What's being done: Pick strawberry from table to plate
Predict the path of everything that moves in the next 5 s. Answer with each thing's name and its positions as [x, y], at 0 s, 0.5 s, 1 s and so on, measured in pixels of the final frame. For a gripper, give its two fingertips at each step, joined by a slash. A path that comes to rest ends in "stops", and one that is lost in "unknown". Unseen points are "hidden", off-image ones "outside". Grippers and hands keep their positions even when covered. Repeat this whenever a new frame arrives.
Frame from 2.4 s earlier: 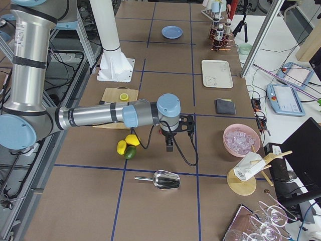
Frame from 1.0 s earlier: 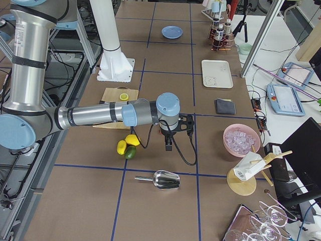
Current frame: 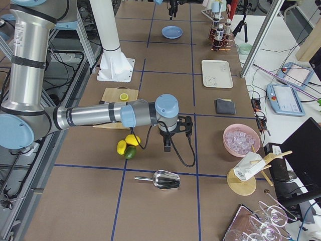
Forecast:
blue plate: [172, 32] [172, 32] [172, 33] [172, 34] [171, 35] [169, 35] [169, 33] [171, 45] [171, 55] [171, 66] [170, 71]
robot's left gripper: [170, 22]/[167, 24] [169, 29]/[166, 32] [168, 32]/[165, 34] [168, 33]/[166, 35] [167, 34]/[167, 34] [168, 33]/[168, 33] [167, 33]/[167, 33] [169, 43]/[169, 43] [167, 58]/[167, 59] [167, 64]/[167, 64] [165, 66]/[165, 67]

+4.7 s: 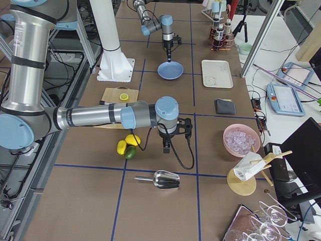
red strawberry: hidden hidden hidden hidden [161, 132] [161, 132] [161, 132] [162, 130] [162, 126] [163, 123] [164, 108]
robot's left gripper: [166, 65]/[166, 65] [164, 66]/[164, 66] [164, 63]/[165, 65] [165, 57]/[166, 59] [167, 51]/[168, 53] [168, 50]/[168, 52] [168, 50]/[168, 52] [168, 50]/[168, 52] [168, 50]/[168, 52] [168, 50]/[168, 52] [171, 43]/[171, 45]
robot's right gripper: [167, 133]/[167, 149] [167, 133]/[167, 149] [167, 132]/[167, 149] [167, 127]/[168, 143] [165, 124]/[164, 139] [161, 122]/[160, 135] [160, 120]/[159, 131] [161, 125]/[159, 136] [161, 130]/[161, 135] [162, 126]/[162, 130] [167, 108]/[166, 112]

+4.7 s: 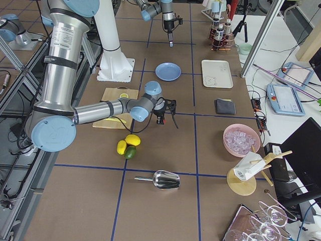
red strawberry: [163, 121] [165, 98] [168, 76] [169, 69] [170, 69] [171, 70] [170, 71] [170, 71] [170, 71] hidden hidden
robot's left gripper: [168, 48]/[169, 50] [174, 38]/[173, 40] [178, 25]/[176, 27] [180, 15]/[176, 18] [181, 14]/[177, 17] [181, 13]/[176, 17] [181, 13]/[177, 17] [181, 13]/[176, 17] [181, 13]/[176, 17] [182, 13]/[177, 16] [185, 6]/[180, 11]
robot's right gripper: [163, 120]/[163, 124] [170, 96]/[169, 100] [170, 72]/[168, 76] [170, 65]/[169, 68] [172, 67]/[170, 70] [171, 70]/[169, 73] [170, 71]/[169, 74] [170, 70]/[168, 74] [172, 66]/[167, 73] [170, 65]/[165, 73] [171, 78]/[167, 88]

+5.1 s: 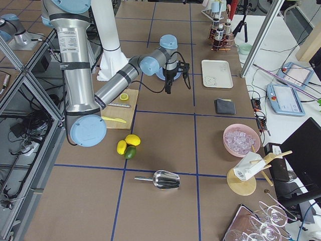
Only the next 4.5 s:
robot's left gripper: [185, 5]/[181, 9] [186, 0]/[181, 5] outside outside outside outside stops
robot's right gripper: [172, 83]/[169, 94] [172, 113]/[172, 128] [166, 140]/[167, 157] [165, 138]/[167, 156] [166, 137]/[167, 155] [166, 138]/[167, 155] [165, 139]/[167, 156] stops

